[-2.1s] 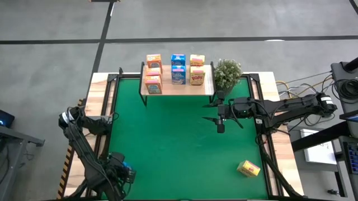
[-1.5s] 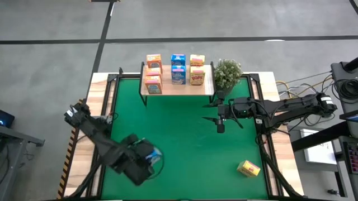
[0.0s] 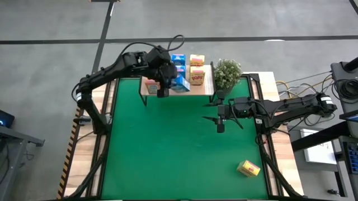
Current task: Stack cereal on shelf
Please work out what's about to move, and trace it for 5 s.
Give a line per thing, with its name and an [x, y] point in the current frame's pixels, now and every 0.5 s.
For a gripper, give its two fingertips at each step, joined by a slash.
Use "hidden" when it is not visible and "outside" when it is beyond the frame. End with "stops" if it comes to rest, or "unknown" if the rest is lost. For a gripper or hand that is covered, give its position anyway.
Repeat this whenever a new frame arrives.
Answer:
robot's left gripper: [176, 77]/[176, 84] [176, 79]/[175, 86] [176, 79]/[176, 85] [177, 78]/[177, 85] [178, 76]/[178, 84] [172, 78]/[172, 87] [169, 96]/[169, 104] [163, 103]/[164, 110] [155, 103]/[156, 110] stops
robot's right gripper: [202, 116]/[202, 107] [202, 116]/[202, 107] [202, 116]/[202, 107] [202, 116]/[202, 107] [202, 116]/[202, 107] [201, 114]/[202, 106] [201, 102]/[201, 101] [195, 88]/[195, 88] [190, 80]/[190, 80] [188, 81]/[188, 81] [187, 84]/[187, 84]

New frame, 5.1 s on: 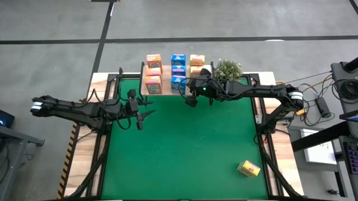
robot's left gripper: [154, 103]/[156, 109] [154, 103]/[156, 109] [154, 103]/[156, 109] [154, 103]/[156, 109] [155, 103]/[157, 110] [155, 103]/[157, 109] [157, 108]/[159, 114] [163, 114]/[164, 121] [164, 123]/[164, 130] stops
robot's right gripper: [187, 84]/[187, 84] [186, 82]/[186, 82] [189, 86]/[189, 86] [182, 87]/[182, 87] [183, 86]/[183, 86] [183, 88]/[183, 88] [188, 129]/[188, 129] [223, 163]/[223, 163] [245, 170]/[246, 169] [248, 171]/[254, 163] [246, 172]/[252, 164]

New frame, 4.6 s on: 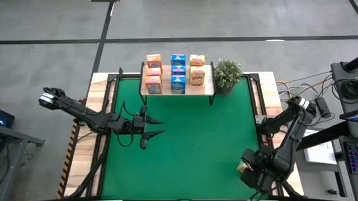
yellow cereal box: [248, 169] [248, 169] [247, 169] [227, 139] [206, 110] [198, 92] [199, 86] [198, 86] stops
robot's right gripper: [247, 172]/[253, 163] [246, 172]/[251, 164] [247, 169]/[249, 166] [220, 152]/[222, 148] [199, 114]/[200, 110] [201, 87]/[202, 83] [201, 87]/[201, 83] [200, 86]/[200, 83] [201, 86]/[201, 82] [198, 86]/[199, 79] [199, 85]/[200, 78]

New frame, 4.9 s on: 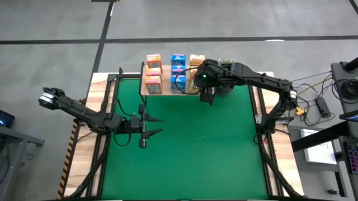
robot's right gripper: [199, 86]/[200, 78] [198, 85]/[199, 77] [193, 81]/[195, 74] [190, 79]/[190, 79] [196, 82]/[196, 82] [200, 85]/[200, 85] [197, 99]/[197, 99] [195, 105]/[195, 105] [194, 98]/[194, 98] [195, 95]/[195, 95] [195, 94]/[195, 94]

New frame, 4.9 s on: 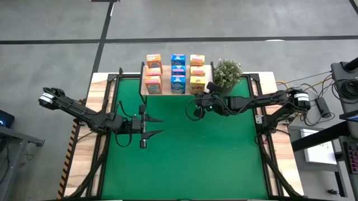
robot's left gripper: [163, 122]/[164, 130] [163, 122]/[164, 130] [163, 122]/[164, 130] [162, 122]/[162, 130] [149, 122]/[149, 130] [140, 119]/[140, 126] [133, 116]/[133, 123] [134, 116]/[133, 123] [131, 101]/[134, 106] stops
robot's right gripper: [195, 94]/[195, 94] [195, 95]/[195, 95] [194, 93]/[194, 93] [192, 100]/[192, 100] [196, 111]/[196, 111] [209, 111]/[209, 111] [220, 110]/[220, 110] [226, 109]/[226, 109] [230, 108]/[230, 108] stops

